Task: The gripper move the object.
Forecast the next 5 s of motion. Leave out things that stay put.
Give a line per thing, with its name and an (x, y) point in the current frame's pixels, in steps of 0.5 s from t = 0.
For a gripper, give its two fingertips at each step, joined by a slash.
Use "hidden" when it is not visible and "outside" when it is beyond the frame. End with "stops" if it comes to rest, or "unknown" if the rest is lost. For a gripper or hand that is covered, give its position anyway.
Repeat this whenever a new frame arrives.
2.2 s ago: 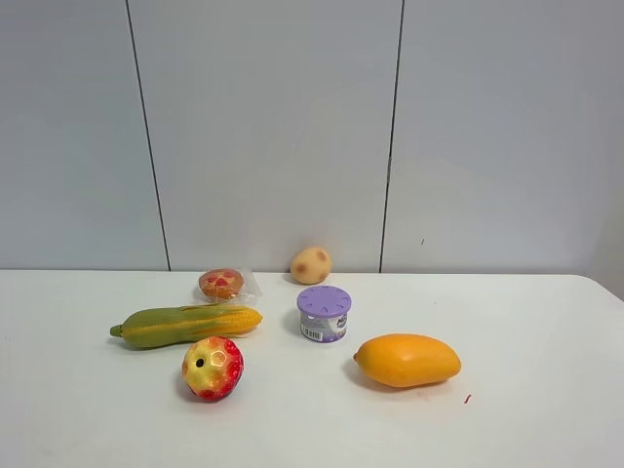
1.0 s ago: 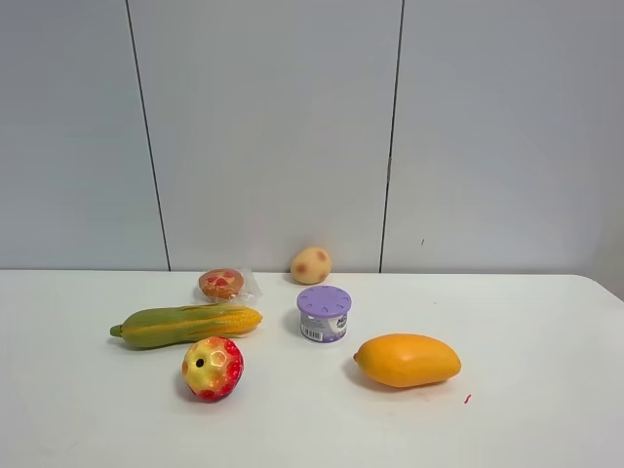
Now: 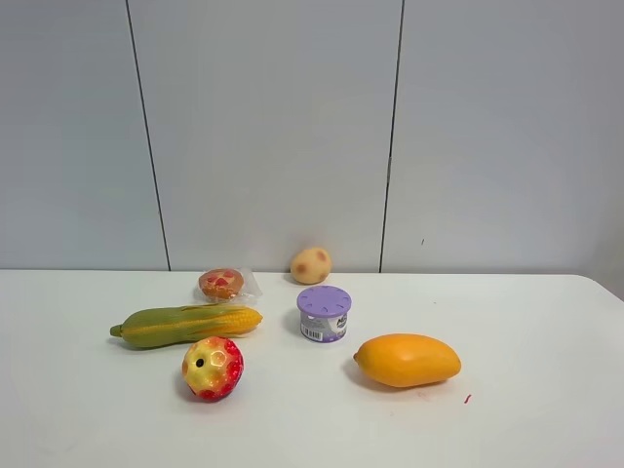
red and yellow dimpled ball: (213, 369) (213, 369) (213, 369) (213, 369) (213, 369) (213, 369) (213, 369) (213, 369) (213, 369) (217, 354) (226, 321)
black robot gripper: outside outside outside outside (157, 284)/(161, 273) (210, 304)/(214, 294) (240, 336)/(239, 326) (242, 360)/(228, 351) (241, 383)/(212, 367) (246, 382)/(211, 356) (257, 347)/(217, 323)

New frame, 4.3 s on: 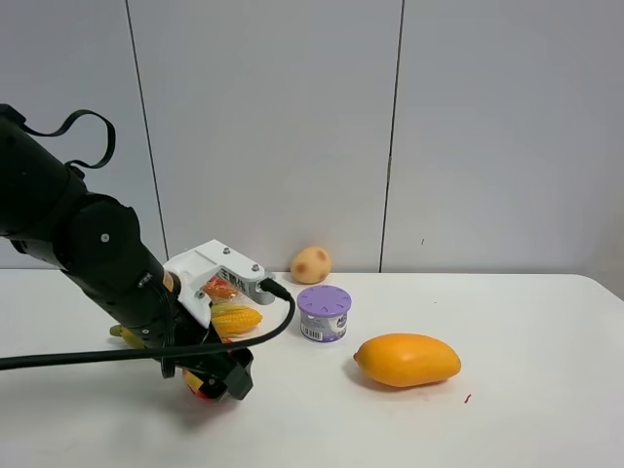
red and yellow dimpled ball: (213, 369) (222, 335) (231, 302) (240, 268) (313, 186) (364, 204) (387, 243) (386, 266) (385, 289) (386, 297) (395, 291)
black robot gripper: (241, 397)/(209, 371) (252, 362)/(214, 337) (263, 328)/(220, 304) (274, 293)/(226, 271) (349, 208)/(296, 186) (394, 225)/(348, 206) (414, 260)/(371, 244) (413, 282)/(370, 266) (413, 305)/(369, 289) (410, 316)/(369, 297) (414, 322)/(362, 298)

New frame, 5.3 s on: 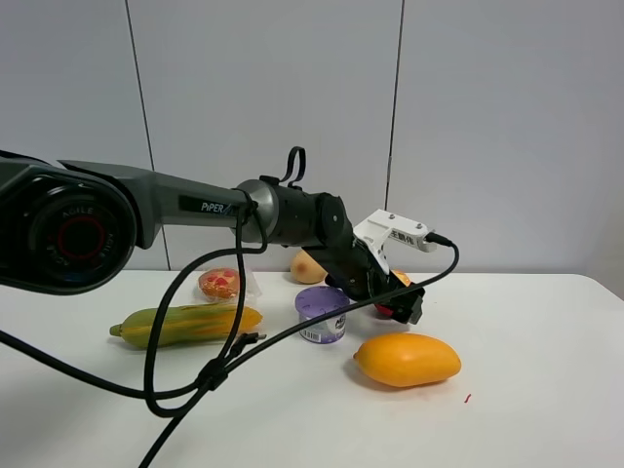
black robot gripper: (414, 323)/(360, 295) (453, 207)/(384, 187) (342, 94)/(275, 71) (176, 91)/(109, 70) outside outside outside outside outside outside outside

